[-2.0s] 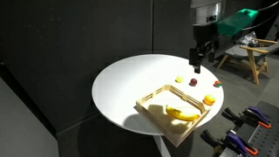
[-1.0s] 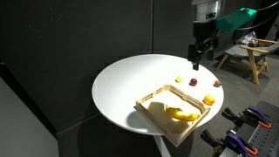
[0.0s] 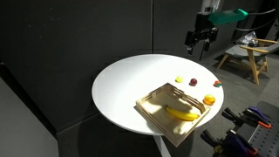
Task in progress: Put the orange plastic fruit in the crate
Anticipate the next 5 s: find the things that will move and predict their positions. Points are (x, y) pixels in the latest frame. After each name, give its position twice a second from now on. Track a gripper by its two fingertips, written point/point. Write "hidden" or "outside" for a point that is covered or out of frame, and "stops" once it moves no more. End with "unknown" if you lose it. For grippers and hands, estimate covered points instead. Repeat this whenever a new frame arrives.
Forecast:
gripper: (206, 51)/(191, 55) (213, 59)/(198, 62) (210, 69)/(196, 71) (209, 74)/(195, 76) (209, 74)/(195, 76) (211, 77)/(197, 79) (214, 81)/(200, 83) (219, 88)/(204, 90) (219, 91)/(204, 94) (219, 94)/(205, 96) (218, 94)/(204, 96)

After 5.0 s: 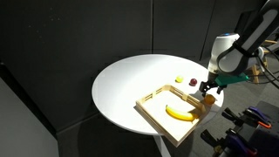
orange plastic fruit: (209, 99) (209, 99) (210, 99) (212, 99) (212, 96) (210, 92) (208, 90) (203, 92) (198, 96) (193, 100) (188, 101)
gripper: (218, 94)/(204, 96) (217, 96)/(204, 98) (216, 97)/(205, 100) (215, 98)/(206, 100) (216, 95)/(207, 97) (215, 90)/(206, 92) (211, 88)/(202, 91) (206, 90)/(199, 95) (202, 95)/(196, 100) (195, 97)/(189, 102) (189, 98)/(183, 103)

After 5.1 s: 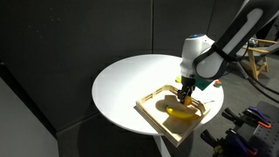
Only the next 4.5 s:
orange plastic fruit: (187, 101) (184, 103) (182, 103) (183, 101) (184, 103) stops
gripper: (189, 97)/(183, 102) (191, 95)/(181, 102) (194, 92)/(184, 99) (196, 89)/(186, 96) (202, 86)/(190, 92) (210, 83)/(198, 89) (220, 79)/(207, 85) (226, 73)/(215, 80) (228, 68)/(218, 75) (229, 67)/(219, 73)

